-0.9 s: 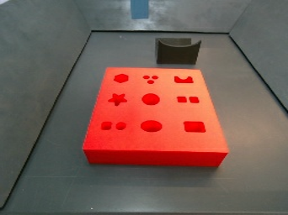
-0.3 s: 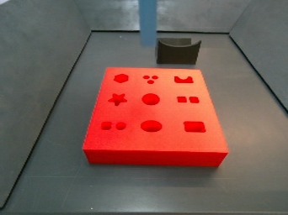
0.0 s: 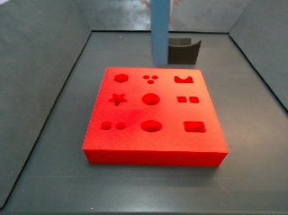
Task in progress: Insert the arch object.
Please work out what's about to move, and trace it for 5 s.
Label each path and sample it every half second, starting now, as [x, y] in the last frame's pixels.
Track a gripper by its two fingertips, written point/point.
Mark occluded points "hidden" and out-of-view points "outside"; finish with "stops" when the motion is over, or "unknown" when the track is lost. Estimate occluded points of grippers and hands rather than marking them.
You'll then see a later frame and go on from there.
blue arch peg: [160, 29] [175, 37] [186, 44] [191, 49] [192, 51] [191, 52] [190, 53] [189, 56] [190, 57] [188, 62] [186, 67]
gripper: [173, 21]/[149, 24] [187, 35]/[165, 36] [202, 39]/[182, 38] [203, 46]/[185, 43] [201, 50]/[188, 43] [197, 52]/[189, 44] [192, 55]/[188, 46] [191, 58]/[189, 49] [192, 59]/[189, 50] [189, 62]/[187, 53] [188, 69]/[186, 60]

